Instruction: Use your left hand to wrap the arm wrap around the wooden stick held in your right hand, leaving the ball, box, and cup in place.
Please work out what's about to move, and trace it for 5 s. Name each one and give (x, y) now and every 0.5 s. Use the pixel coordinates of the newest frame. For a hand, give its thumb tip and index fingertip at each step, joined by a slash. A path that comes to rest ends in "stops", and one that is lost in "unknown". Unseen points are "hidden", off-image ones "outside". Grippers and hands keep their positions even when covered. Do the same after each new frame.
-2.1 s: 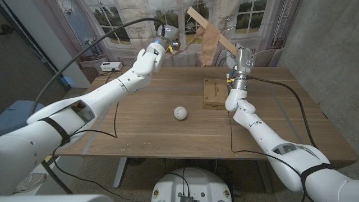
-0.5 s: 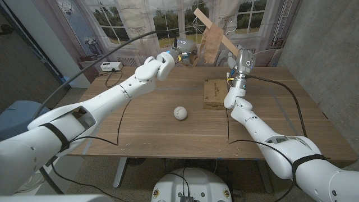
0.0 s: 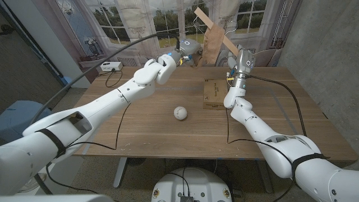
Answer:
wooden stick hanger: (218, 33) (218, 34) (218, 34) (218, 34) (215, 36) (210, 38) (206, 40) (194, 42) (187, 45) (190, 45) (194, 44)
tan arm wrap: (210, 47) (211, 47) (212, 44) (213, 41) (212, 38) (209, 36) (206, 33) (203, 33) (201, 36) (199, 36) (197, 36)
left hand: (195, 62)/(201, 56) (197, 55)/(203, 48) (201, 50)/(207, 42) (205, 43)/(212, 33) (208, 34)/(216, 23) (211, 25)/(218, 14) (214, 15)/(221, 5) (219, 8)/(226, 1) (220, 3)/(226, 0) (211, 2)/(216, 0) (200, 2)/(203, 0)
right hand: (231, 53)/(238, 47) (232, 53)/(238, 48) (231, 54)/(238, 48) (231, 54)/(238, 48) (229, 54)/(235, 49) (224, 54)/(231, 49) (219, 54)/(226, 50) (208, 55)/(217, 50) (205, 60)/(212, 54) (207, 61)/(214, 53) (211, 61)/(217, 52)

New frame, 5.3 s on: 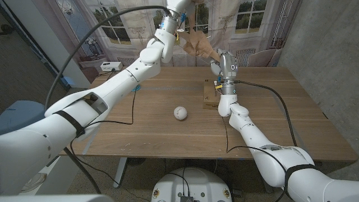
wooden stick hanger: (196, 43) (198, 42) (200, 40) (201, 41) (200, 40) (196, 40) (192, 41) (189, 45) (190, 48) stops
tan arm wrap: (196, 35) (197, 35) (199, 34) (196, 35) (193, 36) (190, 38) (188, 38) (188, 36) (192, 38) (193, 42) (192, 42)
left hand: (193, 2)/(196, 0) (188, 2)/(191, 0) (183, 3)/(187, 0) (179, 2)/(182, 0) (176, 4)/(177, 0) (175, 4)/(176, 0) (176, 2)/(178, 0) outside outside outside outside
right hand: (213, 61)/(218, 52) (214, 59)/(221, 51) (216, 58)/(223, 50) (218, 59)/(224, 52) (217, 58)/(223, 51) (212, 59)/(219, 51) (207, 61)/(213, 52) (201, 61)/(209, 53) (202, 65)/(209, 54) stops

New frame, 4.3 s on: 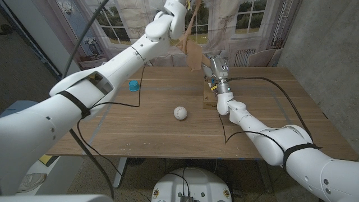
wooden stick hanger: (190, 49) (188, 49) (188, 49) (190, 48) (190, 47) (189, 46) (190, 44) (195, 42) (202, 39) (208, 36) (213, 33)
tan arm wrap: (193, 43) (193, 42) (193, 42) (194, 43) (193, 43) (191, 42) (187, 40) (187, 37) (191, 36) (196, 34) (201, 33)
left hand: outside outside outside outside outside outside outside (166, 7)/(164, 1) (160, 14)/(161, 6) (160, 21)/(161, 14) (160, 29)/(162, 22)
right hand: (203, 65)/(208, 56) (203, 64)/(207, 55) (205, 64)/(209, 56) (208, 66)/(211, 57) (209, 66)/(213, 56) (209, 65)/(212, 54) (210, 63)/(213, 52) (214, 61)/(218, 51) (218, 58)/(223, 49) (222, 56)/(229, 46) (227, 53)/(234, 44)

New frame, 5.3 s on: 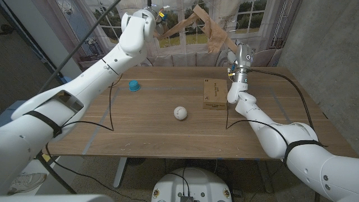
wooden stick hanger: (217, 31) (216, 25) (211, 23) (210, 21) (210, 23) (215, 28) (220, 30) (220, 31) (220, 32) (213, 27) (215, 21)
tan arm wrap: (204, 31) (202, 27) (200, 27) (199, 27) (199, 27) (206, 28) (209, 29) (209, 27) (208, 24) (203, 21) (204, 17)
left hand: (160, 33)/(162, 26) (168, 43)/(171, 36) (174, 48)/(178, 41) (179, 52)/(183, 45) (182, 50)/(186, 43) (182, 39)/(186, 31) (181, 36)/(185, 27) (176, 24)/(179, 16) (166, 7)/(169, 1) (160, 6)/(163, 0) (167, 20)/(171, 13)
right hand: (229, 52)/(237, 43) (228, 47)/(236, 38) (224, 45)/(232, 36) (222, 44)/(230, 34) (222, 45)/(229, 36) (226, 50)/(233, 42) (229, 51)/(237, 44) (228, 52)/(235, 45) (227, 53)/(234, 47) (218, 52)/(225, 47) (220, 43)/(228, 36)

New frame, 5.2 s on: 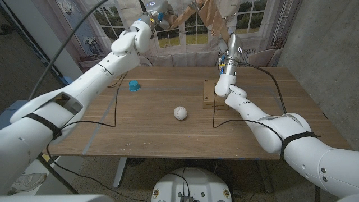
wooden stick hanger: (215, 19) (214, 14) (214, 11) (214, 14) (211, 22) (211, 28) (211, 30) (207, 30) (204, 31) (202, 33) (202, 34)
tan arm wrap: (204, 15) (201, 15) (203, 17) (205, 19) (204, 25) (205, 27) (205, 24) (203, 22) (200, 23) (198, 26) (196, 27)
left hand: (170, 26)/(174, 18) (178, 37)/(182, 28) (186, 46)/(189, 36) (192, 50)/(195, 39) (196, 48)/(200, 36) (198, 40)/(203, 26) (200, 28)/(206, 14) (203, 17)/(208, 5) (203, 11)/(208, 1) (203, 8)/(206, 0) (203, 5)/(205, 0)
right hand: (220, 39)/(229, 31) (221, 36)/(230, 28) (223, 33)/(232, 25) (224, 35)/(233, 28) (224, 41)/(232, 34) (224, 44)/(232, 38) (224, 46)/(231, 40) (221, 49)/(227, 42) (219, 51)/(225, 43) stops

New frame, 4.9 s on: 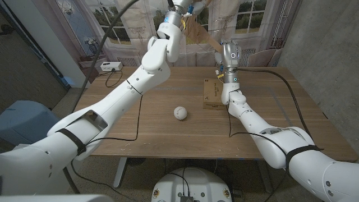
wooden stick hanger: (202, 34) (201, 35) (200, 37) (200, 38) (199, 40) (198, 43) (194, 47) (188, 58) (189, 70) (195, 78) (199, 80)
tan arm wrap: (196, 27) (195, 27) (193, 35) (190, 42) (189, 46) (189, 46) (185, 54) (179, 63) (178, 77) (181, 83) (183, 84)
left hand: (204, 5)/(206, 0) (198, 3)/(200, 0) (195, 2)/(197, 0) (192, 1)/(194, 0) (186, 0)/(185, 0) (175, 0)/(170, 0) (168, 0)/(161, 0) (166, 0)/(157, 0) (166, 0)/(158, 0) (168, 0)/(160, 0) (170, 0)/(161, 0)
right hand: (217, 53)/(223, 43) (217, 53)/(223, 43) (217, 53)/(223, 43) (218, 53)/(223, 43) (217, 54)/(222, 44) (217, 56)/(221, 45) (215, 59)/(217, 48) (209, 66)/(210, 56) (207, 76)/(210, 67) (211, 83)/(215, 75) (214, 86)/(219, 79)

